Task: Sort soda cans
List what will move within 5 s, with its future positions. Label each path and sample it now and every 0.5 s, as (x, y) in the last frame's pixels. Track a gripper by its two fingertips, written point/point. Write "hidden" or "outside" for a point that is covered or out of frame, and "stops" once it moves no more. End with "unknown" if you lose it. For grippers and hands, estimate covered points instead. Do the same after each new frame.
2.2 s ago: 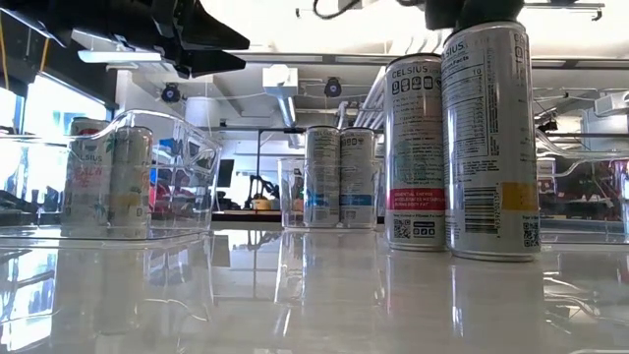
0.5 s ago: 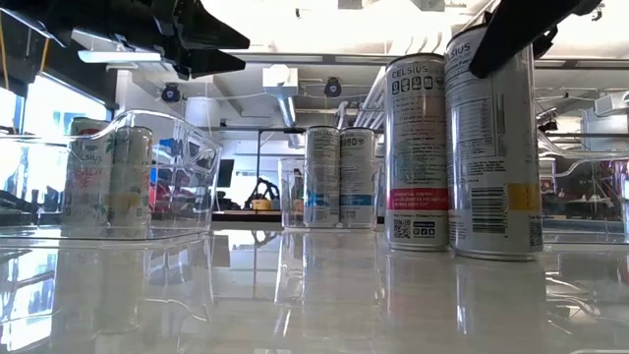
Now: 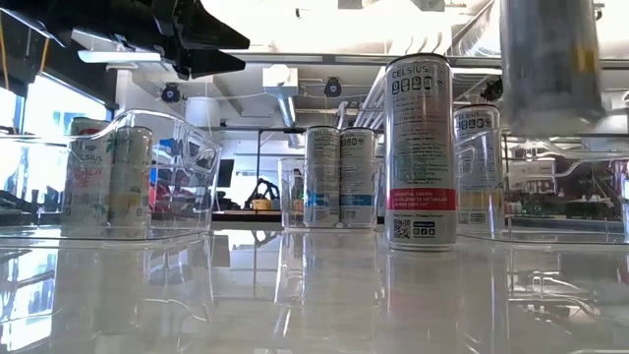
silver can with yellow band: (550, 25) (526, 34) (526, 137) (502, 152) (506, 160) (498, 161) stops
white Tropical Vibe can: (130, 180) (130, 180) (130, 180) (130, 180) (130, 180) (130, 180) (130, 180) (130, 180) (130, 180) (130, 180) (161, 172)
robot's left gripper: (246, 64)/(250, 45) (246, 64)/(250, 44) (247, 61)/(250, 41) (247, 60)/(251, 40) (247, 60)/(250, 40) (247, 61)/(250, 41) (246, 67)/(252, 44) (188, 90)/(205, 81) (138, 117)/(156, 115) (128, 139)/(146, 140) (153, 144)/(166, 140)
robot's right gripper: outside (518, 2)/(518, 19) (502, 91)/(508, 102) (478, 103)/(484, 113) (468, 85)/(475, 99) (444, 17)/(452, 34) outside outside stops

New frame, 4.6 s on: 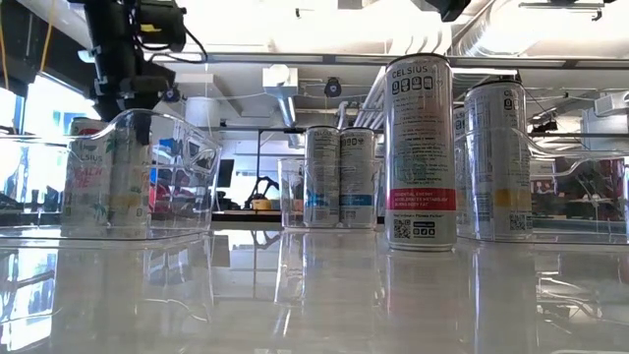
white Tropical Vibe can: (130, 180) (169, 170) (234, 118) (279, 129) (288, 146) (297, 163) (299, 166) (299, 166) (299, 166) (342, 97) (444, 66)
robot's left gripper: (126, 144)/(144, 145) (170, 140)/(182, 132) (230, 91)/(239, 78) (279, 98)/(284, 84) (293, 125)/(296, 111) (306, 128)/(309, 111) (281, 79)/(283, 53) (208, 60)/(220, 59) (191, 97)/(205, 97) (195, 113)/(209, 111) (200, 108)/(215, 106)
robot's right gripper: outside outside outside outside outside outside (334, 4)/(338, 39) (277, 88)/(291, 101) (279, 107)/(293, 119) (305, 33)/(317, 45) (448, 10)/(461, 18)

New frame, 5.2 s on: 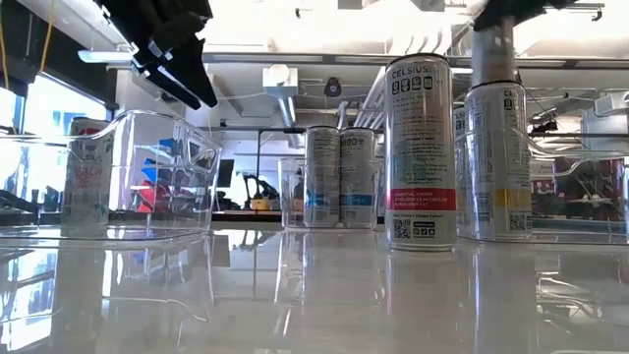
white Tropical Vibe can: (493, 77) (532, 125) (527, 170) stops
robot's left gripper: (201, 107)/(215, 105) (211, 101)/(225, 98) (217, 97)/(231, 93) (217, 98)/(231, 93) (220, 97)/(234, 90) (208, 75)/(222, 60) (224, 32)/(230, 9) (238, 58)/(248, 45) (249, 88)/(261, 91) (254, 97)/(267, 103) (254, 97)/(267, 102)
robot's right gripper: (478, 31)/(491, 37) (504, 94)/(515, 100) (495, 116)/(507, 120) (494, 118)/(509, 125) (488, 60)/(503, 76) (457, 41)/(465, 59) outside outside outside outside outside

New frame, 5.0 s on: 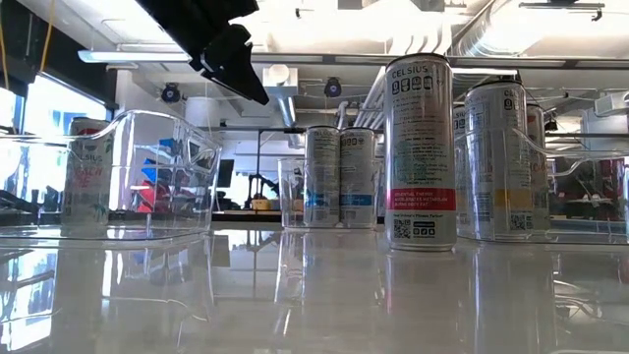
silver can with yellow band: hidden hidden hidden hidden (547, 20) (556, 12) (595, 44) (560, 75) (547, 123) (542, 131) (540, 141)
robot's right gripper: outside outside outside outside outside outside outside (540, 40)/(563, 55) (529, 87)/(537, 95) (528, 88)/(531, 96) (530, 99)/(527, 105)

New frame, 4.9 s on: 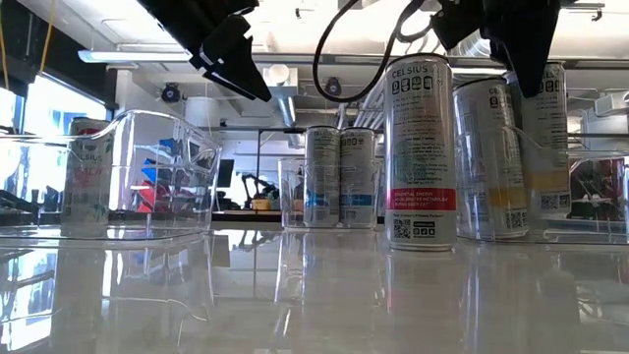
silver can with yellow band: (540, 140) (544, 149) (548, 158) (550, 163) stops
silver can with red band: (420, 152) (420, 152) (420, 152) (420, 152) (420, 152) (420, 152) (354, 100) (271, 35) (186, 106) (185, 163) (188, 164)
robot's left gripper: (257, 97)/(270, 99) (257, 97)/(270, 99) (257, 97)/(270, 99) (257, 97)/(270, 98) (268, 92)/(280, 93) (308, 49)/(306, 30) (305, 51)/(303, 28) outside outside (189, 1)/outside outside
robot's right gripper: (528, 99)/(526, 105) (532, 96)/(529, 105) (499, 16)/(499, 39) outside/(409, 23) (380, 45)/(380, 70) (397, 32)/(392, 72) (387, 85)/(386, 109) outside (172, 63)/(188, 81) (165, 106)/(184, 122) (164, 68)/(187, 91)

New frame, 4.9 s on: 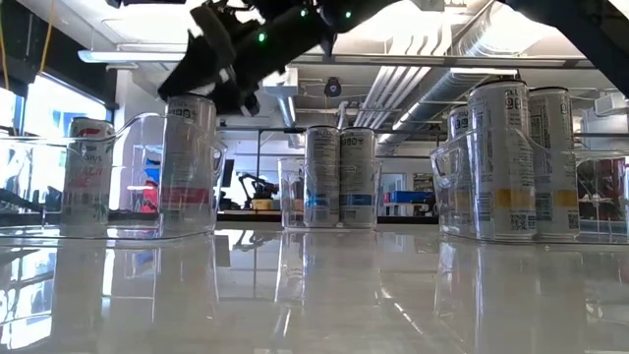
white Peach Vibe can: (88, 176) (88, 176) (88, 176) (88, 176) (89, 176) (90, 175) (117, 137) (161, 50) (159, 21) (149, 64) (154, 100)
robot's left gripper: outside (167, 20)/outside (102, 82)/(128, 71) (88, 99)/(110, 96) (79, 115)/(106, 112) (85, 141)/(112, 142) (105, 131)/(120, 129) outside outside (150, 57)/(136, 41) (162, 108)/(156, 92)
robot's right gripper: (163, 87)/(187, 109) (223, 60)/(238, 77) (263, 46)/(277, 72) (261, 46)/(274, 72) (259, 42)/(272, 69) (259, 42)/(271, 69) (274, 46)/(290, 73) (330, 32)/(350, 50) (356, 13)/(377, 28) (360, 6)/(382, 21) (360, 5)/(381, 21)

